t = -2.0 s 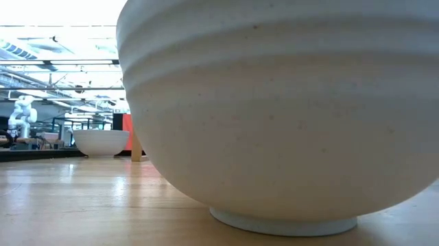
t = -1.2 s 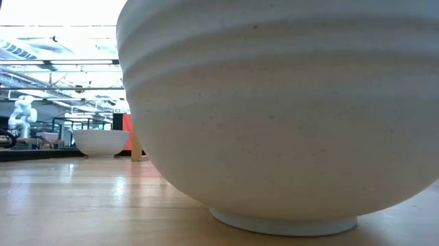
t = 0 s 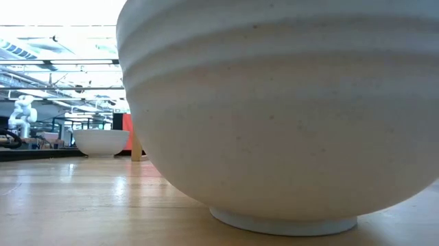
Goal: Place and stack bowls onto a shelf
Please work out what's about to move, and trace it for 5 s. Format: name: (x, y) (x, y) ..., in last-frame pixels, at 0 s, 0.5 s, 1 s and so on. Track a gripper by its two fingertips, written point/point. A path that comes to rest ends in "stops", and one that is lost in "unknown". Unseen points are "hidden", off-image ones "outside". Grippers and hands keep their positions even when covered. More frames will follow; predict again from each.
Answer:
robot's left gripper: (181, 45)/(174, 43) (178, 74)/(170, 72) (174, 106)/(165, 105) (185, 101)/(177, 101) (186, 109)/(177, 110) (189, 126)/(180, 127) (203, 135)/(202, 135) (218, 89)/(218, 89) outside outside (187, 12)/(187, 12)

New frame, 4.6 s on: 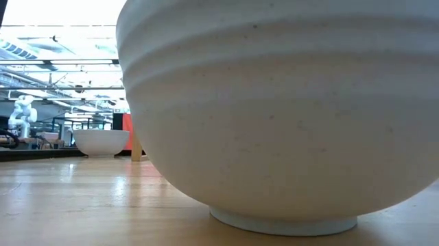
robot's left gripper: outside (186, 16)/(186, 16) (191, 37)/(191, 37) (195, 52)/(195, 52) (189, 54)/(189, 54) (195, 54)/(195, 52) (194, 54)/(195, 52) (194, 37)/(194, 35) outside outside outside

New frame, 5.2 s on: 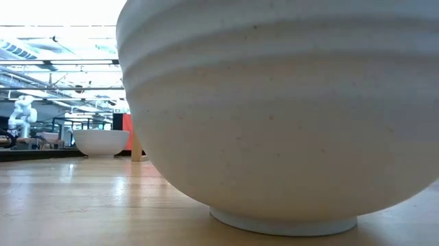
white ribbed bowl: (292, 106) (292, 106) (292, 106) (292, 106) (294, 104) (300, 98) (306, 92) (308, 90) (307, 90) (306, 90) (311, 67)
robot's right gripper: outside outside outside/(318, 12) (307, 4)/(298, 24) (278, 26)/(269, 45) (233, 63)/(234, 81) (232, 108)/(233, 121) (235, 98)/(235, 114) (249, 92)/(247, 112) (280, 145)/(276, 157) (242, 129)/(242, 129)

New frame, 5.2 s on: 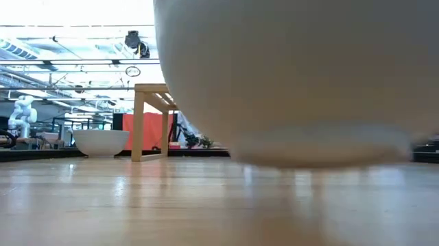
white ribbed bowl: (316, 51) (287, 17) (294, 4) (300, 6) (296, 6) (295, 13) (298, 16) (297, 22) (293, 36) (288, 49) (289, 56)
robot's left gripper: outside outside outside outside outside outside outside outside outside outside (265, 13)/(257, 18)
robot's right gripper: (244, 119)/(244, 119) (262, 42)/(262, 42) (280, 13)/(280, 13) (281, 15)/(281, 15) (288, 18)/(288, 18) (290, 29)/(290, 29) (292, 37)/(292, 37) (298, 47)/(298, 47) (292, 68)/(292, 68) (285, 55)/(285, 55) (288, 56)/(288, 56)

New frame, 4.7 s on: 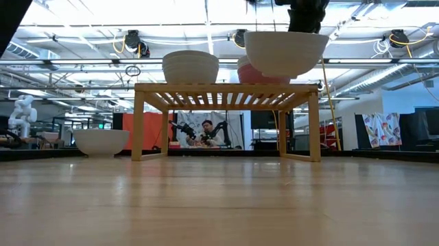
white ribbed bowl: (286, 54) (290, 58) (295, 59) (302, 47) (299, 38) (289, 49) (285, 58) (291, 56) (300, 49) (311, 52) (313, 47)
robot's left gripper: outside/(255, 1) (255, 23)/(246, 27) (252, 27)/(243, 31) (253, 26)/(243, 30) (249, 22)/(239, 26) (252, 10)/(243, 14) (250, 18)/(242, 22) (240, 31)/(231, 34) (243, 35)/(234, 38) (253, 21)/(243, 26) (258, 8)/(248, 13)
robot's right gripper: (285, 54)/(285, 54) (289, 56)/(289, 56) (287, 55)/(287, 55) (286, 48)/(286, 48) (292, 53)/(292, 53) (293, 61)/(293, 61) (289, 61)/(289, 61) (288, 59)/(288, 59) (282, 52)/(282, 52) (286, 59)/(286, 59) (282, 64)/(282, 64)

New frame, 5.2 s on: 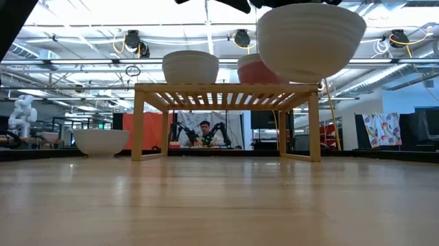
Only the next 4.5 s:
white ribbed bowl: (311, 42) (301, 37) (295, 35) (292, 40) (283, 49) (275, 59) (251, 45) (224, 25) (200, 12) (191, 29)
robot's left gripper: (259, 4)/(248, 9) (258, 4)/(248, 8) (254, 9)/(244, 12) (246, 22)/(244, 22) (249, 40)/(249, 40) (246, 42)/(246, 42) (236, 37)/(236, 37) outside outside (195, 8)/(195, 8)
robot's right gripper: (276, 59)/(276, 59) (266, 50)/(266, 50) (266, 46)/(266, 46) (259, 34)/(259, 34) (259, 33)/(258, 33) (251, 22)/(248, 25) outside/(252, 0) outside outside outside

